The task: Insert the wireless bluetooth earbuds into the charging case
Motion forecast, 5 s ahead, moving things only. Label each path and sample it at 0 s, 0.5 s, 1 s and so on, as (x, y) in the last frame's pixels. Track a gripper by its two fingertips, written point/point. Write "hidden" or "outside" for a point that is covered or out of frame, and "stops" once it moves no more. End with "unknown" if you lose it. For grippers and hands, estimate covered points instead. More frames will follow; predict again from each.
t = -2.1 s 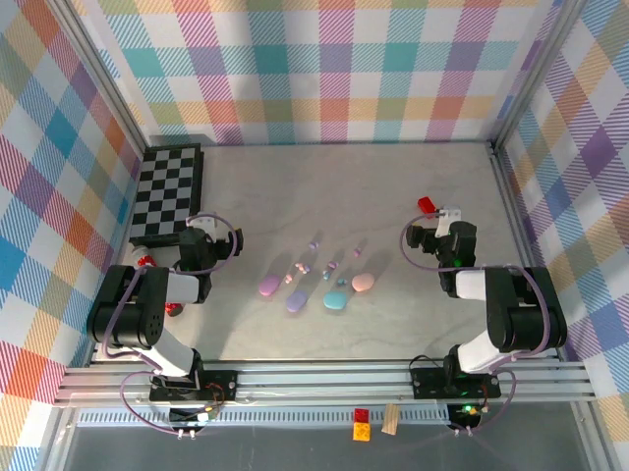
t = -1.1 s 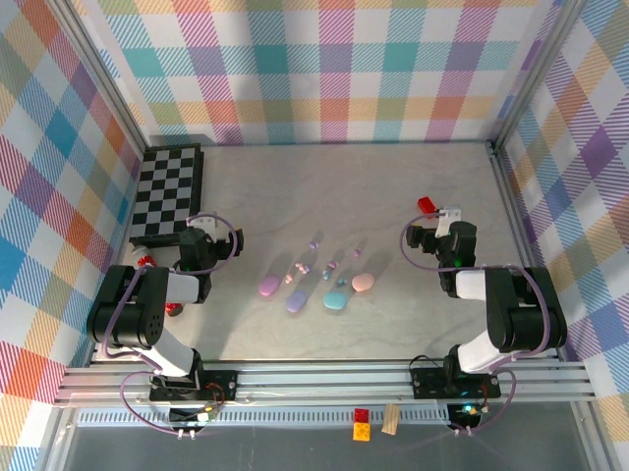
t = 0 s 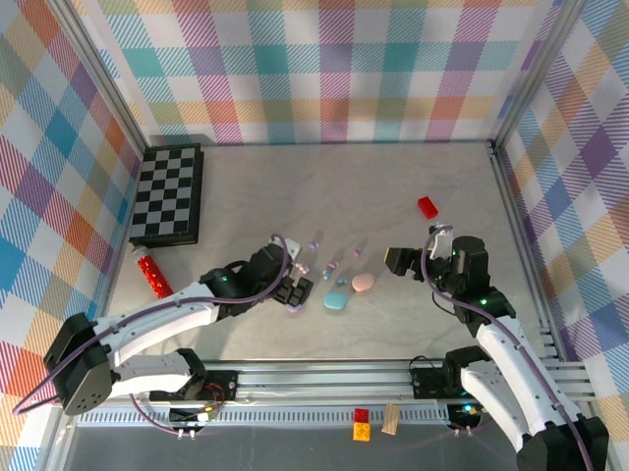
lavender charging case: (296, 301) hidden hidden hidden hidden (332, 282) (340, 276) (344, 268) (348, 261) (354, 248) (355, 238)
robot's left gripper: (272, 265)/(304, 282) (285, 290)/(309, 306) (291, 298)/(308, 309) (294, 302)/(305, 309) (308, 280)/(318, 290) (330, 281)/(336, 294) (334, 283)/(339, 296) (337, 282)/(341, 295) (334, 262)/(349, 296) (325, 242)/(345, 273) (339, 234)/(353, 262)
robot's right gripper: (389, 250)/(416, 251) (385, 262)/(410, 265) (386, 265)/(412, 269) (387, 265)/(413, 271) (367, 268)/(386, 278) (354, 275)/(361, 282) (341, 283)/(347, 287) (339, 284)/(343, 287) (349, 267)/(351, 269) (362, 247)/(362, 250) (362, 237)/(362, 241)

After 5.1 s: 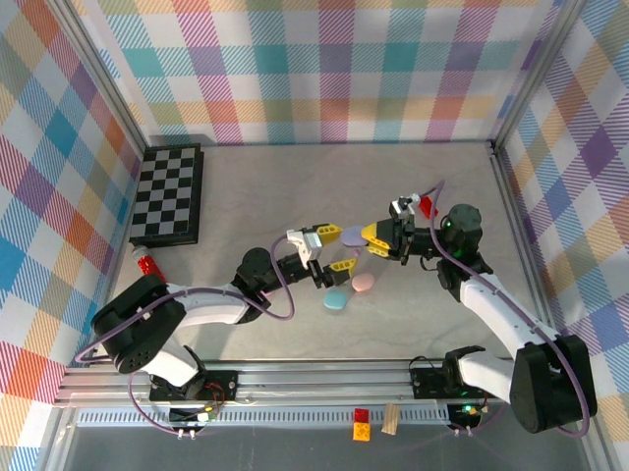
lavender charging case: (355, 236) (355, 235) (355, 237) (355, 237) (355, 237) (355, 238) (353, 241) (343, 255) (341, 260) (338, 259) (336, 258)
robot's left gripper: (344, 232)/(356, 258) (354, 232)/(361, 252) (357, 232)/(362, 249) (359, 232)/(364, 249) (359, 233)/(364, 250) (360, 236)/(363, 249) (356, 237)/(359, 250) (342, 253)/(345, 267) (341, 259)/(344, 273) stops
robot's right gripper: (363, 235)/(362, 239) (363, 233)/(362, 237) (364, 235)/(363, 239) (364, 235)/(363, 238) (365, 235)/(364, 238) (365, 236)/(364, 239) (369, 228)/(371, 238) (350, 274)/(364, 249) (344, 267)/(362, 235) (343, 260)/(363, 228) (343, 245)/(367, 215)

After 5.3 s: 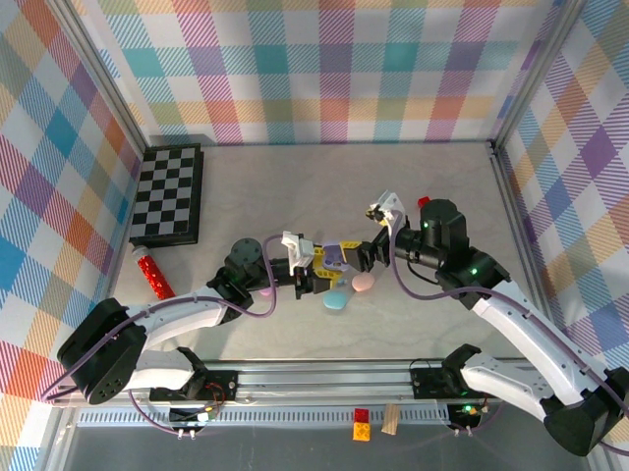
lavender charging case: (334, 258) (319, 244) (287, 221) (250, 201) (227, 190) (226, 189) (226, 190) (228, 191) (229, 192) (237, 196) (270, 213)
robot's left gripper: (338, 259)/(341, 272) (326, 250)/(329, 262) (293, 229)/(299, 239) (250, 203)/(258, 210) (230, 196)/(240, 201) (229, 195)/(239, 200) (229, 196)/(239, 201) (230, 196)/(240, 201) (231, 197)/(241, 202) (234, 198)/(243, 204) (271, 217)/(278, 226)
robot's right gripper: (342, 243)/(366, 215) (349, 232)/(374, 210) (344, 234)/(370, 231) (313, 248)/(339, 234) (304, 253)/(317, 238) (307, 248)/(314, 238) (308, 247)/(313, 238) (309, 246)/(314, 238) (312, 245)/(316, 240) (323, 244)/(327, 240) (344, 245)/(349, 243)

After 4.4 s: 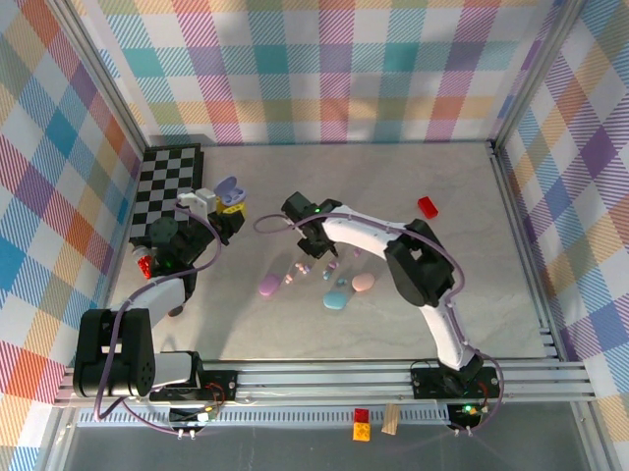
lavender charging case: (230, 192) (263, 210) (291, 223) (308, 231) (320, 235) (320, 235) (320, 235) (320, 235) (319, 230) (281, 204) (272, 201)
lavender earbud: hidden hidden (352, 252) (341, 247) (332, 245) (329, 241) (326, 240) (322, 241) (323, 236) (286, 211) (278, 208)
robot's left gripper: (233, 197)/(243, 203) (263, 212)/(271, 221) (294, 228)/(300, 239) (311, 233)/(315, 245) (321, 239)/(324, 251) (322, 240)/(325, 251) (323, 239)/(326, 251) (322, 239)/(325, 251) (320, 233)/(323, 245) (286, 210)/(291, 219) (274, 206)/(280, 215)
robot's right gripper: (319, 246)/(323, 242) (340, 244)/(345, 241) (348, 245)/(352, 244) (337, 240)/(341, 239) (330, 236)/(333, 235) (326, 233)/(330, 232) (325, 233)/(329, 232) (323, 234)/(330, 233) (336, 231)/(350, 223) (336, 239)/(352, 241) (305, 256)/(319, 262)

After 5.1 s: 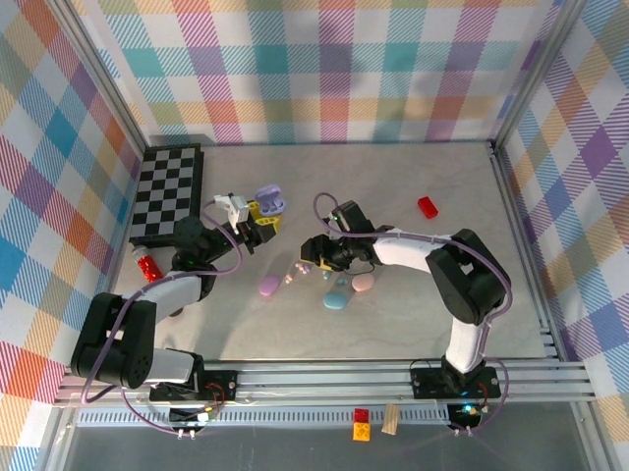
lavender charging case: (270, 200) (269, 201) (268, 203) (268, 204) (268, 206) (267, 207) (283, 215) (309, 223) (323, 228) stops
lavender earbud: (276, 207) (276, 208) (275, 209) (275, 210) (275, 212) (274, 213) (289, 221) (314, 229) hidden hidden hidden
lavender earbud: (306, 269) (306, 269) (303, 272) (301, 274) (301, 274) (303, 275) hidden (322, 233) (320, 232) (319, 234) hidden
robot's left gripper: (274, 206)/(280, 215) (273, 207)/(279, 216) (271, 209)/(278, 217) (271, 210)/(278, 219) (271, 210)/(277, 219) (270, 212)/(276, 221) (285, 220)/(291, 229) (309, 226)/(315, 236) (325, 231)/(330, 242) stops
robot's right gripper: (302, 257)/(316, 263) (298, 259)/(311, 264) (296, 263)/(307, 267) (297, 267)/(305, 270) (299, 272)/(305, 274) (303, 271)/(308, 272) (324, 248)/(328, 248) (324, 229)/(328, 229) (322, 230)/(326, 230) (322, 232)/(326, 232) (318, 233)/(328, 233)

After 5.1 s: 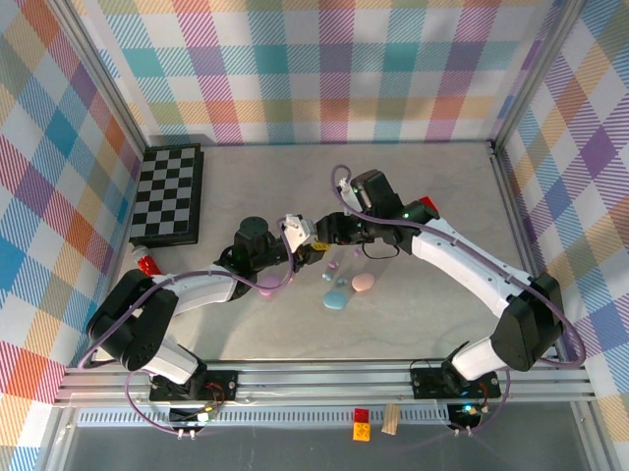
lavender charging case: (324, 231) (325, 229) (326, 230) (328, 221) (330, 212) (335, 211) (340, 215) (345, 218) stops
robot's left gripper: (325, 233)/(330, 244) (326, 230)/(331, 241) (326, 233)/(331, 243) (328, 217)/(334, 228) (333, 207)/(338, 218) (331, 207)/(339, 224) (322, 226)/(337, 254) (314, 239)/(330, 266) (324, 258)/(335, 291) (334, 278)/(336, 308) (332, 286)/(331, 309)
robot's right gripper: (319, 233)/(329, 233) (335, 213)/(351, 214) (329, 206)/(348, 208) (337, 207)/(356, 213) (326, 204)/(333, 214) (328, 207)/(330, 211) (348, 209)/(352, 213) (339, 213)/(344, 217) (357, 209)/(372, 220) (389, 226)/(404, 238) (391, 226)/(406, 239)

